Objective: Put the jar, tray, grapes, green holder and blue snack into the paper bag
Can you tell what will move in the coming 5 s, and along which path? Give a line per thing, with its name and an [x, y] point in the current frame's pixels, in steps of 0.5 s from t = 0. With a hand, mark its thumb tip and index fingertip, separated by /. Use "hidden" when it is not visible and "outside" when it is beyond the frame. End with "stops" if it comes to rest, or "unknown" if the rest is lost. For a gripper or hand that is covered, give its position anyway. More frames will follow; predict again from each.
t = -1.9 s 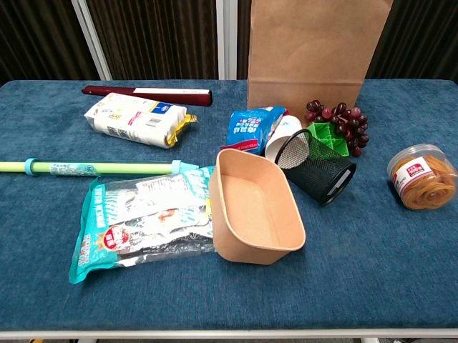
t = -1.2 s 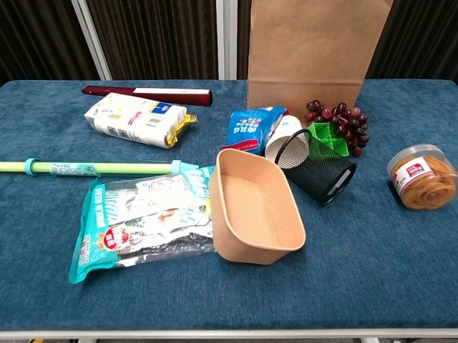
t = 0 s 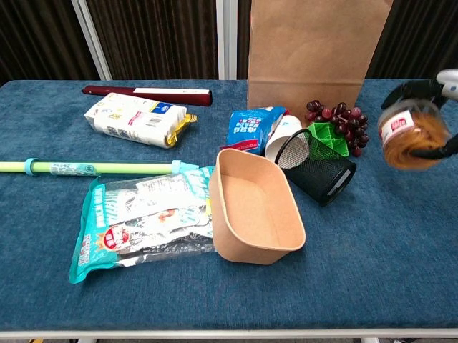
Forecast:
brown paper tray: [254, 209] [254, 209] [254, 209] [254, 209] [254, 209] [254, 209] [254, 209] [254, 209] [254, 209] [254, 206] [236, 162]
five-fingered robot hand: [411, 153]/[382, 107] outside outside outside outside outside [384, 174]/[336, 134] [342, 234]/[295, 198] [315, 258]/[279, 228] [292, 250]/[283, 238] [276, 203]/[272, 191]

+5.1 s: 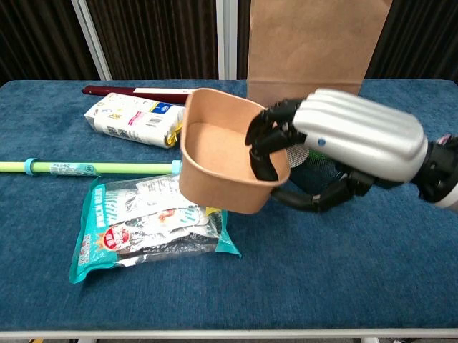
five-fingered robot hand: [273, 192]/[269, 179] outside outside outside outside outside outside outside outside outside [381, 135]/[363, 93]

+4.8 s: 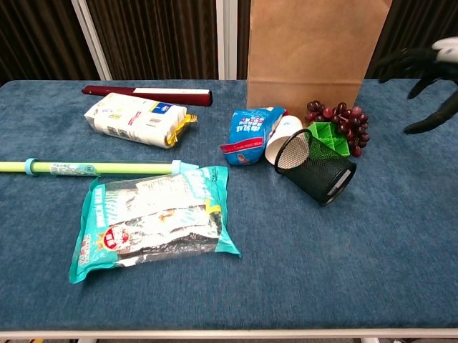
bunch of purple grapes: [342, 124] [342, 124] [346, 131] [354, 123] [360, 94] hidden hidden hidden hidden hidden hidden
green plastic holder: [326, 141] [326, 141] [332, 147] [343, 157] stops
five-fingered robot hand: [404, 131]/[380, 80] [347, 142]/[339, 111] [340, 136]/[335, 117] [357, 111]/[354, 99] [369, 79]/[364, 64] outside outside outside outside [457, 125]/[421, 79] [398, 168]/[361, 116]

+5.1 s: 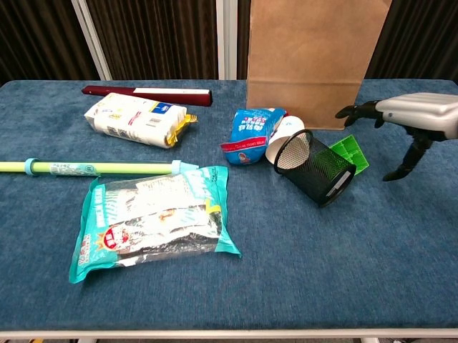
green plastic holder: [343, 157] [342, 156] [341, 148] [342, 136] hidden hidden hidden hidden hidden hidden hidden
black mesh pen cup: [314, 168] [314, 168] [314, 168] [315, 168] [321, 165] stops
white paper cup: [288, 143] [288, 143] [288, 143] [291, 143] [297, 143] stops
five-fingered robot hand: [384, 179]/[346, 125] [365, 176]/[333, 136] [354, 166]/[326, 134] [355, 154]/[328, 121] outside outside outside outside outside [319, 123]/[277, 63] [264, 146]/[239, 97]

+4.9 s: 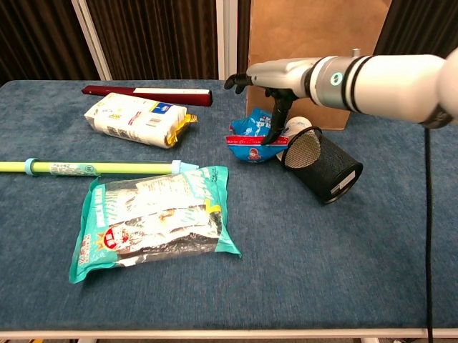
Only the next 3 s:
blue snack bag: [258, 136] [258, 136] [236, 120] [223, 109] hidden hidden hidden
black mesh pen cup: [322, 164] [325, 164] [332, 160] [337, 157] stops
white paper cup: [298, 143] [303, 143] [312, 141] [317, 139] stops
five-fingered robot hand: [263, 143]/[237, 92] [272, 160]/[248, 116] [253, 135]/[227, 98] [242, 120]/[214, 87] outside outside outside

